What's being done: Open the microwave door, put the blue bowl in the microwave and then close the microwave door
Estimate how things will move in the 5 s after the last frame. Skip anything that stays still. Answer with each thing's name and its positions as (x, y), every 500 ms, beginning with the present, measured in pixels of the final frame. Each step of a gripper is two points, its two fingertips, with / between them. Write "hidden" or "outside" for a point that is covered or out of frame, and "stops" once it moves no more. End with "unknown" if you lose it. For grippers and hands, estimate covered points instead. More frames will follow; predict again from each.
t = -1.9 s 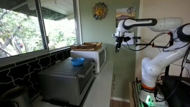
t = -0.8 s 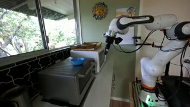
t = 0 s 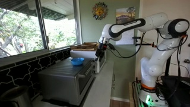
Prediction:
gray oven door with handle: (86, 78) (86, 78) (86, 78) (86, 78) (88, 79) (90, 80) (93, 82) (94, 83) (94, 84) (96, 88) (97, 90)
gripper: (99, 62)/(96, 61) (97, 64)/(93, 63) (97, 66)/(92, 65) (97, 66)/(92, 65) (100, 67)/(95, 67) (106, 69)/(102, 70) (109, 70)/(105, 72) (111, 71)/(107, 73) (112, 71)/(109, 73) (113, 71)/(110, 73) (113, 69)/(109, 71)

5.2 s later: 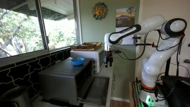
blue bowl: (77, 62) (77, 62) (77, 62) (78, 61) (78, 61) (78, 60) (82, 60) (94, 67) (97, 74) (95, 77) (91, 74)
gripper: (111, 67)/(107, 68) (108, 64)/(104, 64) (100, 62)/(93, 61) (92, 61)/(84, 58) (86, 62)/(80, 59) (83, 62)/(81, 61) (87, 61)/(87, 61) (100, 67)/(99, 67) (105, 74)/(105, 75) (101, 76)/(100, 76) (97, 74)/(96, 74)

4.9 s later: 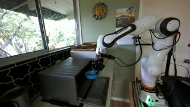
blue bowl: (92, 75) (89, 73) (88, 73) (86, 73) (85, 73) stops
gripper: (98, 75)/(97, 75) (95, 74)/(95, 74) (93, 74)/(93, 74) (91, 74)/(91, 73) (91, 74)/(91, 74) (90, 75)/(90, 75) (93, 77)/(88, 75) (96, 78)/(87, 75) (94, 79)/(86, 75) (92, 75)/(85, 71) (92, 74)/(86, 69)

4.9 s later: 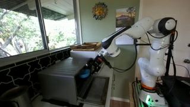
gray oven door with handle: (97, 90) (97, 90) (97, 90) (97, 90) (97, 90) (97, 90) (96, 89) (95, 87) (93, 83) (91, 80) (90, 79)
gripper: (92, 74)/(85, 69) (92, 73)/(87, 68) (99, 70)/(94, 67) (104, 71)/(101, 68) (108, 76)/(104, 74) (109, 78)/(105, 76) (109, 79)/(104, 76) (106, 77)/(101, 72) (103, 71)/(98, 65) (101, 69)/(97, 61) (100, 67)/(97, 59)

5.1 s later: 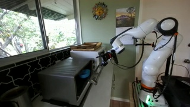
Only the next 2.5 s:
gray oven door with handle: (89, 79) (88, 79) (87, 78) stops
gripper: (100, 66)/(97, 59) (99, 65)/(96, 57) (98, 64)/(95, 56) (99, 63)/(96, 56) (103, 61)/(100, 55) (109, 55)/(105, 51)

